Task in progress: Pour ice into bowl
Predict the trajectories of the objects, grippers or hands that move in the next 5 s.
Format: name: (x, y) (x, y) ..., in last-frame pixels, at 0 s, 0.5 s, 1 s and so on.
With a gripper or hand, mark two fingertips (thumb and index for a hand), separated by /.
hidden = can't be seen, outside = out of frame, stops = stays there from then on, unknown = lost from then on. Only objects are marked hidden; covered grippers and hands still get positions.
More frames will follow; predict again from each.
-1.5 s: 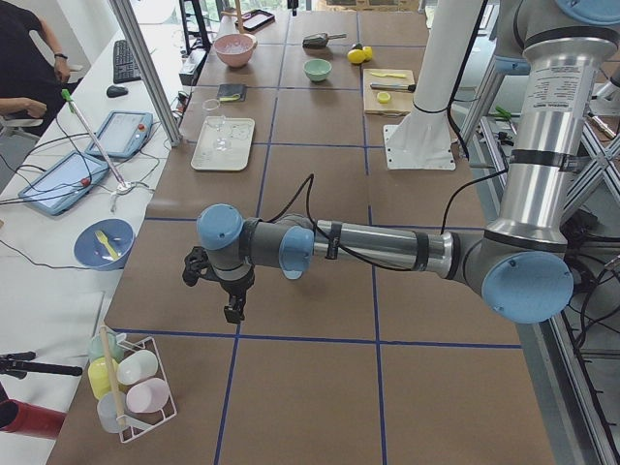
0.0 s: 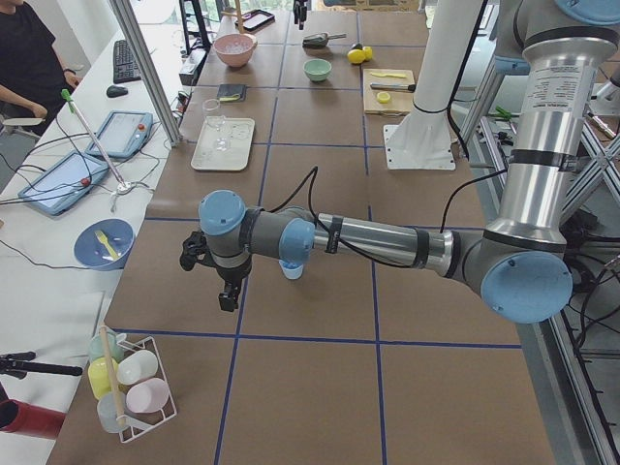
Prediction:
green bowl: (317, 70) (317, 70) (317, 70) (317, 70) (318, 69) (318, 69) (315, 72) (313, 86) (312, 109) (312, 125) (311, 135)
left gripper: (227, 310)/(231, 305) (226, 309)/(230, 304) (226, 308)/(230, 303) (226, 307)/(230, 302) (226, 306)/(230, 302) (225, 305)/(229, 300) (224, 301)/(228, 296) (223, 297)/(227, 292) (221, 295)/(225, 290) stops
right gripper: (300, 28)/(302, 25) (308, 41)/(309, 38) (315, 55)/(316, 51) (318, 62)/(319, 59) (317, 63)/(318, 60) (316, 65)/(317, 62) (315, 67)/(316, 65) (314, 81)/(315, 78) (313, 103)/(314, 100) (313, 119)/(314, 115) (313, 128)/(314, 125)
hand on the left: (45, 108)/(46, 114) (42, 103)/(44, 110) (40, 98)/(42, 107) (46, 94)/(49, 101) (60, 91)/(65, 92) (72, 88)/(79, 85) (72, 88)/(79, 85) stops
hand on the right: (71, 84)/(77, 84) (73, 82)/(80, 82) (76, 80)/(82, 80) (79, 77)/(85, 77) (81, 75)/(87, 73) stops

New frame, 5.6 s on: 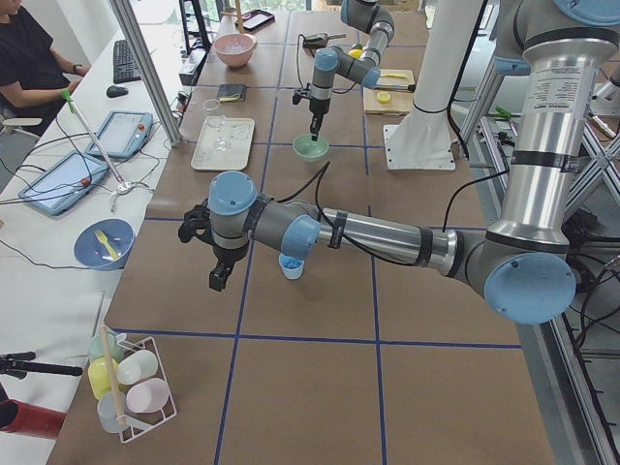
left gripper: (215, 290)/(219, 285) (218, 284)/(222, 279) (222, 278)/(226, 273) (257, 287)/(260, 279) (270, 280)/(273, 263) (281, 272)/(284, 244) (290, 266)/(293, 235) (301, 265)/(302, 236) (305, 272)/(306, 244) (306, 276)/(307, 249) (305, 276)/(306, 250)
right gripper: (314, 140)/(315, 137) (313, 141)/(314, 137) (311, 142)/(313, 136) (298, 116)/(300, 112) (294, 109)/(296, 105) (292, 104)/(293, 100) (291, 101)/(293, 98) (291, 99)/(293, 96) (291, 91)/(293, 88) (293, 83)/(295, 80) (296, 75)/(298, 72)

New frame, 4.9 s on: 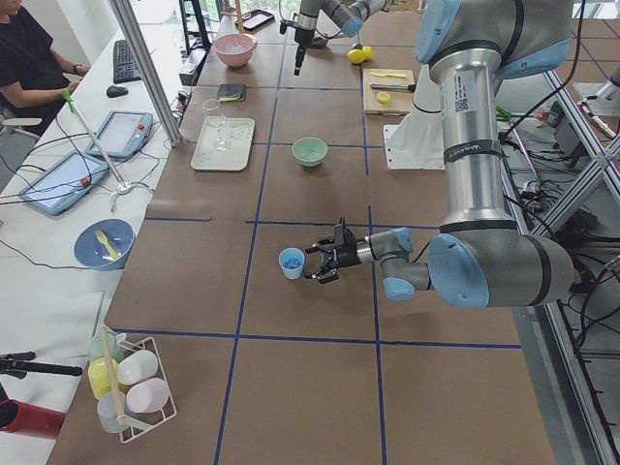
light blue cup: (292, 264) (292, 264) (292, 264) (292, 264) (292, 264) (292, 264) (290, 258) (287, 244) (284, 230) (282, 215) (285, 190)
left gripper: (305, 276)/(306, 250) (302, 278)/(304, 252) (300, 280)/(301, 254) (297, 283)/(299, 256) (294, 283)/(296, 256) (292, 282)/(294, 256) (289, 276)/(291, 251) (284, 262)/(286, 237) (279, 247)/(281, 224) (275, 231)/(278, 209) (276, 206)/(280, 186)
hand on the left: (73, 86)/(80, 81) (76, 82)/(83, 78) (80, 78)/(86, 75) (83, 74)/(89, 72) outside outside outside outside outside outside outside

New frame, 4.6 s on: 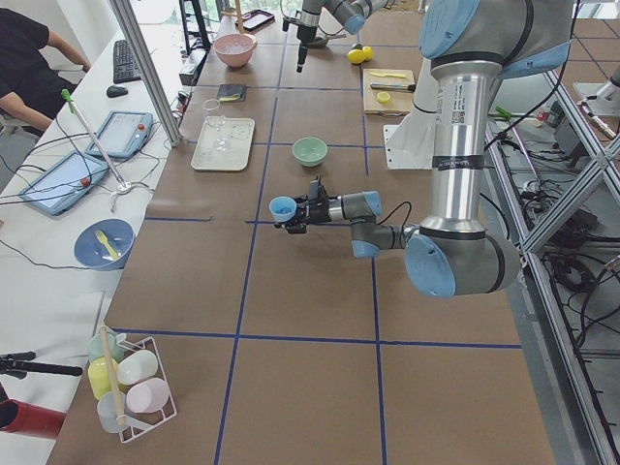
light blue cup: (283, 209) (286, 183) (290, 158) (296, 151) (299, 147) (299, 145) stops
left gripper: (274, 226)/(277, 203) (277, 199)/(281, 179) (280, 172)/(284, 155) (286, 159)/(290, 148) (287, 151)/(292, 145) (287, 147)/(293, 145) (287, 144)/(296, 149) (288, 141)/(299, 152) (289, 137)/(304, 154) (291, 136)/(306, 154) (293, 134)/(308, 154)

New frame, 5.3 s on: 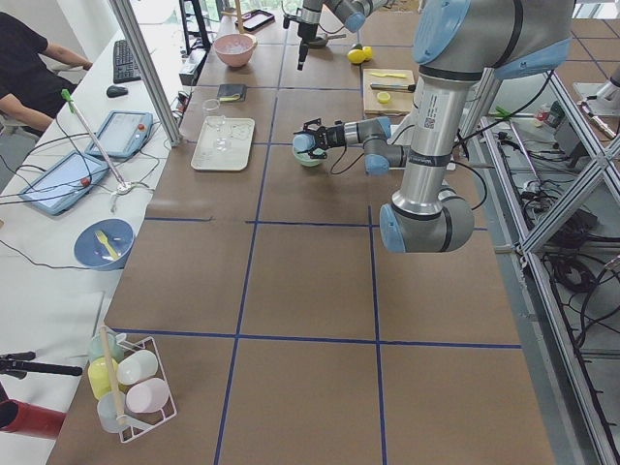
light blue cup: (304, 143) (303, 151) (302, 159) (300, 169) (299, 183) (298, 201) (299, 215) (301, 227) (302, 239) (302, 248) (302, 253)
left gripper: (294, 134)/(309, 154) (293, 142)/(307, 162) (291, 150)/(304, 169) (289, 163)/(301, 179) (286, 182)/(296, 189) (285, 205)/(292, 201) (287, 224)/(292, 212) (291, 242)/(295, 223) (293, 255)/(296, 233) (294, 264)/(296, 242) (294, 268)/(296, 246)

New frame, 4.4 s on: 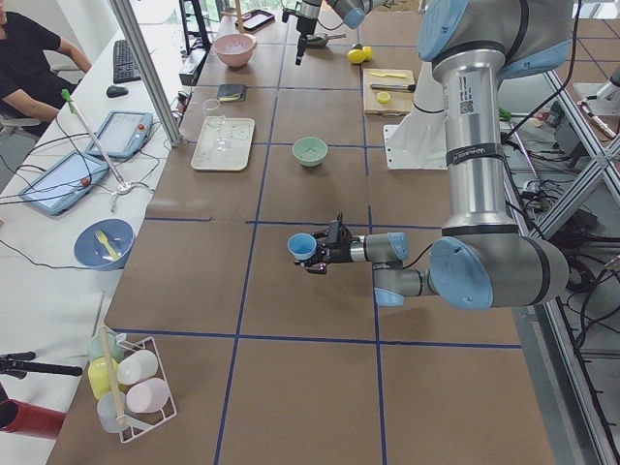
light blue cup: (302, 247) (302, 252) (301, 256) (301, 259) (301, 260) (301, 260) (301, 261) (301, 261) (303, 261) stops
left gripper: (294, 263)/(296, 240) (294, 267)/(296, 245) (294, 272)/(296, 249) (294, 274)/(295, 252) (294, 275)/(295, 252) (294, 276)/(295, 253) (294, 276)/(295, 253) (294, 276)/(295, 253) (295, 278)/(298, 254) (298, 280)/(301, 255) (301, 283)/(304, 257)
hand on the right: (84, 70)/(90, 70) outside outside outside outside outside (72, 88)/(77, 86) stops

